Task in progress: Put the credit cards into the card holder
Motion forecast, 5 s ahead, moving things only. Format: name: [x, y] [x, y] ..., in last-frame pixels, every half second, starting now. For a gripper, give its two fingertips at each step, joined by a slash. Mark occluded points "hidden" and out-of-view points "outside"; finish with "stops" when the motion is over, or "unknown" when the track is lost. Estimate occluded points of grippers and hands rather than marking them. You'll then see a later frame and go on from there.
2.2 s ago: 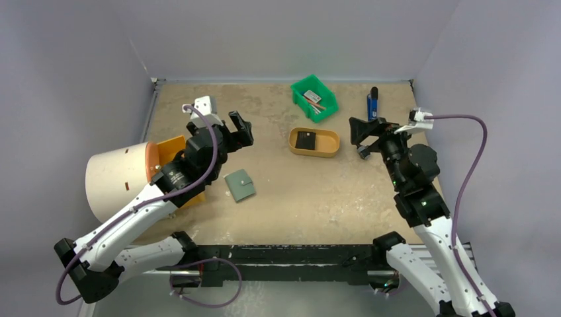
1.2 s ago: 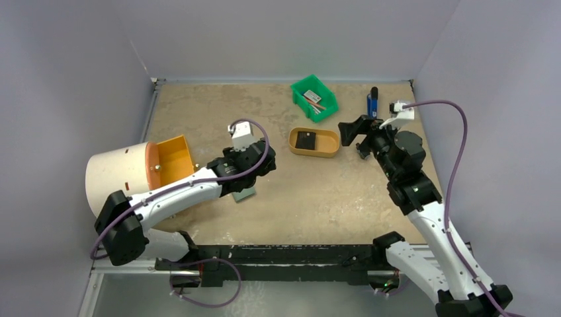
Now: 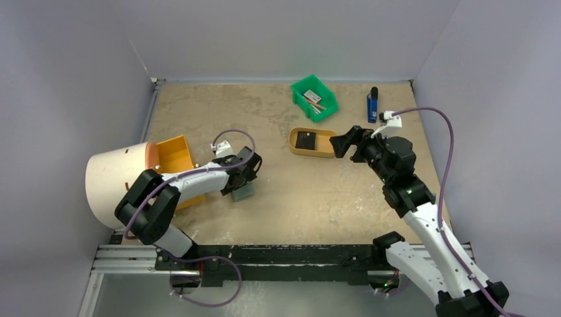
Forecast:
green card holder: [240, 185] [265, 179] [284, 175] [284, 175] [284, 175] [281, 177] stops
robot's left gripper: [228, 187]/[247, 177] [262, 176]/[277, 171] [261, 176]/[280, 169] [260, 180]/[271, 174] [252, 180]/[263, 174] [250, 182]/[261, 177] [252, 180]/[262, 175] [272, 168]/[272, 167] stops
robot's right gripper: [332, 137]/[354, 138] [329, 151]/[351, 151] [310, 166]/[331, 164] [296, 171]/[311, 172] [287, 167]/[300, 168] [284, 168]/[292, 167] [281, 169]/[293, 165] [279, 171]/[289, 169] [278, 179]/[287, 176] [278, 177]/[288, 174] [281, 175]/[286, 173]

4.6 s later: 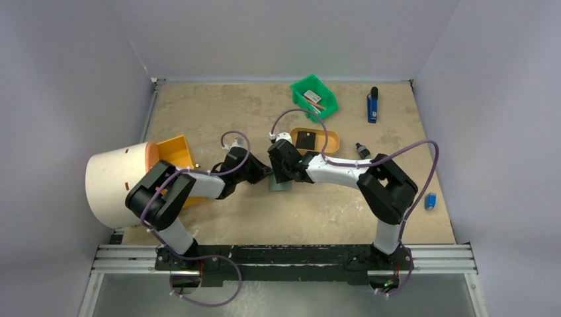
green card holder: [280, 178] [279, 178] [279, 179] [286, 181] [288, 181] [281, 178] [283, 180] [287, 183] stops
robot's left gripper: [272, 171]/[273, 170] [272, 171]/[273, 170] [272, 171]/[272, 170] [271, 171]/[272, 170] [267, 174]/[278, 166] [259, 170]/[271, 162] [251, 171]/[263, 164] [263, 170]/[273, 165] [275, 173]/[285, 169] [282, 176]/[291, 172] [284, 175]/[292, 172]
robot's right gripper: [278, 176]/[288, 173] [282, 175]/[285, 173] [285, 173]/[285, 173] [300, 176]/[300, 176] [302, 176]/[302, 176] [292, 170]/[292, 170] [298, 176]/[298, 176] [316, 190]/[316, 190] [319, 192]/[319, 193] [312, 181]/[322, 181] [295, 182]/[298, 182]

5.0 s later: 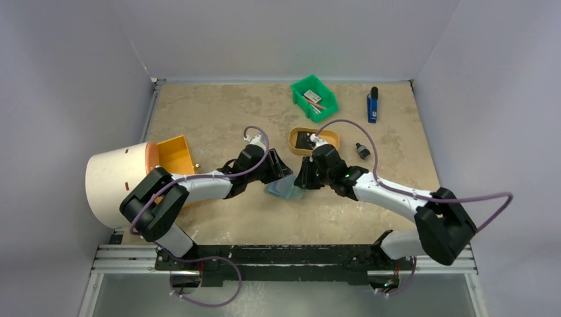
green card holder: [287, 186] [289, 187] [289, 187] [289, 187] [291, 187] [299, 188] [306, 189] [309, 189] stops
robot's left gripper: [284, 175]/[292, 172] [274, 171]/[286, 167] [271, 178]/[283, 174] [273, 182]/[284, 179] [285, 178]/[292, 176] [292, 180]/[298, 179] [293, 182]/[296, 181] [287, 185]/[288, 185] stops
robot's right gripper: [295, 183]/[298, 183] [299, 192]/[301, 192] [299, 192]/[302, 192] [299, 192]/[302, 192] [299, 192]/[302, 192] [302, 191]/[308, 192] [312, 193]/[317, 195] [317, 189]/[324, 193] [320, 188]/[327, 192] stops

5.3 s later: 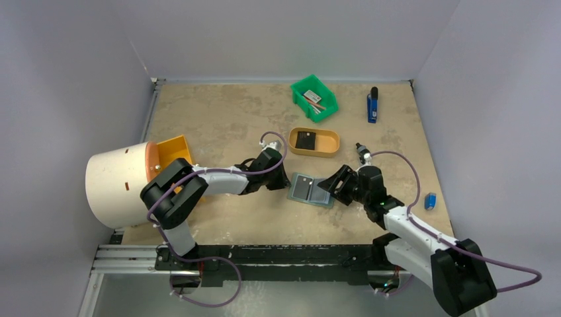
robot's left gripper: [290, 185]/[290, 185] [290, 185]/[290, 185] [290, 186]/[290, 185] [289, 184]/[291, 183] [302, 171]/[313, 169] [309, 176]/[320, 175] [311, 179]/[321, 178] [311, 178]/[313, 178] [306, 178]/[307, 178] [301, 177]/[302, 177] [299, 177]/[300, 177]
robot's right gripper: [319, 184]/[328, 191] [321, 184]/[325, 188] [323, 186]/[324, 187] [324, 187]/[324, 187] [321, 187]/[321, 187] [319, 185]/[319, 185] [319, 185]/[319, 185] [320, 185]/[320, 185] [323, 188]/[323, 188] [327, 192]/[330, 193] [316, 182]/[319, 184]

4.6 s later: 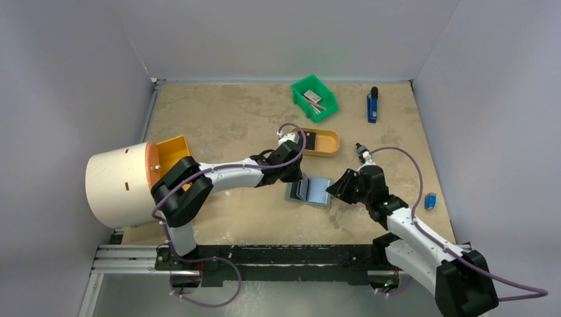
robot's left gripper: [300, 176]/[301, 176] [299, 177]/[300, 177] [283, 179]/[289, 179] [282, 169]/[289, 168] [300, 180]/[302, 180] [299, 182]/[300, 182] [298, 183]/[299, 183] [298, 183]/[299, 183] [292, 181]/[293, 181] stops
robot's right gripper: [327, 189]/[331, 191] [311, 183]/[314, 184] [299, 183]/[303, 184] [301, 179]/[304, 179] [312, 190]/[317, 191] [313, 190]/[319, 192] [311, 190]/[317, 193] [307, 187]/[312, 188] [305, 186]/[308, 187] [300, 183]/[306, 185] [299, 182]/[306, 184]

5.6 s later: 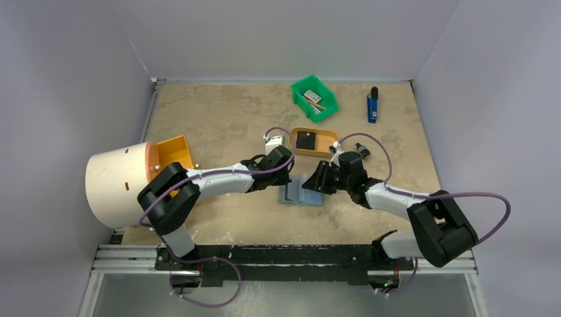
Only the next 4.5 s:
robot's left gripper: [286, 178]/[287, 178] [283, 172]/[284, 172] [283, 171]/[284, 171] [277, 171]/[278, 171] [269, 159]/[270, 159] [260, 168]/[268, 167] stops
robot's right gripper: [303, 185]/[309, 187] [310, 187]/[317, 189] [301, 181]/[307, 182] [307, 192]/[313, 193] [317, 131]/[326, 134] [308, 135]/[320, 141] [307, 138]/[317, 143] [309, 138]/[314, 141] [306, 137]/[316, 142] [302, 136]/[313, 141]

